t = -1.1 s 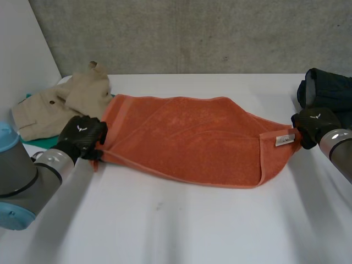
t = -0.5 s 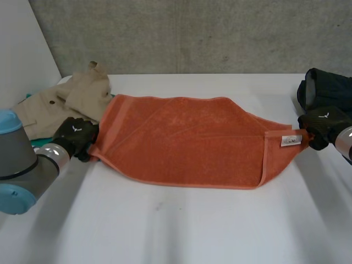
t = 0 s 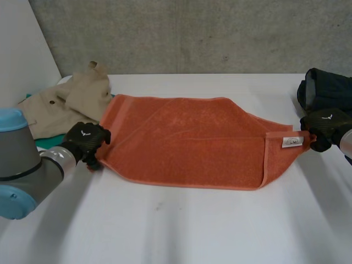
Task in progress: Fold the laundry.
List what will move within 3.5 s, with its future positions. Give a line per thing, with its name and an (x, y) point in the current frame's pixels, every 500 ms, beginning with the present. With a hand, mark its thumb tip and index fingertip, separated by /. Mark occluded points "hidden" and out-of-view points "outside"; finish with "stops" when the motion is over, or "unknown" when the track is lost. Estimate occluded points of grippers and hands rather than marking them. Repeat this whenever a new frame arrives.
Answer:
orange towel: (191, 142) (191, 136) (189, 134) (192, 127) (201, 84) (171, 66) (187, 137) (193, 155)
left robot hand: (97, 167)/(108, 142) (91, 157)/(95, 145) (89, 153)/(93, 141) (85, 140)/(89, 129) (65, 60)/(71, 52) (51, 53)/(58, 45) (72, 165)/(79, 156) (78, 156)/(86, 145)
right robot hand: (312, 144)/(305, 131) (305, 146)/(294, 130) (287, 148)/(268, 123) (277, 131)/(264, 108) (293, 38)/(289, 23) (304, 50)/(300, 39) (323, 150)/(316, 142) (327, 150)/(321, 139)

